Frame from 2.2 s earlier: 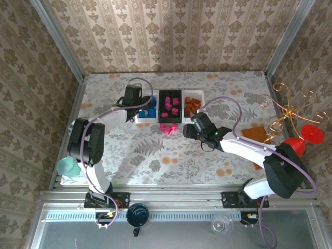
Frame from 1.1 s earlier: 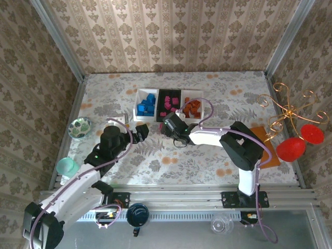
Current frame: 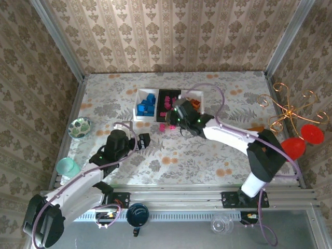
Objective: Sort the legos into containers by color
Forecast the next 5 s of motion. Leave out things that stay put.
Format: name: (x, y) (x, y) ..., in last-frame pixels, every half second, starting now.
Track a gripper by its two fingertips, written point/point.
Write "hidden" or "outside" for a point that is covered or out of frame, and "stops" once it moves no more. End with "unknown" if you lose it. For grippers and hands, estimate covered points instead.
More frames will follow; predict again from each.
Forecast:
pink lego brick: (162, 127) (162, 127) (162, 127) (162, 126) (162, 126) (154, 126) hidden (154, 126) stops
robot's left gripper: (131, 135)/(147, 134) (132, 137)/(149, 136) (150, 135)/(162, 136) (157, 129)/(165, 130) (158, 132)/(160, 133) (157, 109)/(165, 110) (141, 115)/(158, 116) (133, 130)/(150, 132) (131, 134)/(148, 135) (129, 136)/(147, 136) (131, 138)/(148, 138)
robot's right gripper: (169, 116)/(172, 117) (164, 104)/(173, 105) (177, 113)/(188, 114) (184, 118)/(195, 120) (186, 123)/(197, 125) (181, 130)/(192, 131) (167, 131)/(179, 131) (169, 127)/(177, 127) (173, 129)/(178, 129) (166, 110)/(171, 109) (166, 102)/(178, 102)

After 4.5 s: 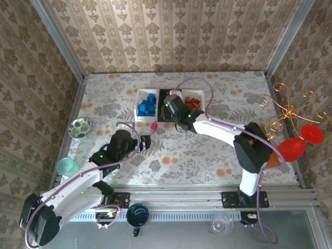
pink lego brick: (154, 126) (154, 126) (154, 126) hidden hidden (169, 98) stops
robot's left gripper: (129, 136)/(147, 136) (132, 138)/(148, 138) (147, 130)/(157, 131) (151, 126)/(155, 127) (160, 120)/(163, 121) (160, 98)/(174, 100) (133, 103)/(153, 105) (95, 111)/(115, 109) (102, 120)/(120, 121) (98, 118)/(116, 117) (97, 118)/(115, 117)
robot's right gripper: (166, 109)/(171, 109) (166, 102)/(178, 103) (180, 116)/(191, 117) (181, 113)/(193, 115) (189, 122)/(201, 124) (193, 124)/(206, 126) (193, 123)/(208, 124) (188, 125)/(206, 126) (190, 124)/(208, 126) (192, 122)/(210, 121) (216, 112)/(235, 114)

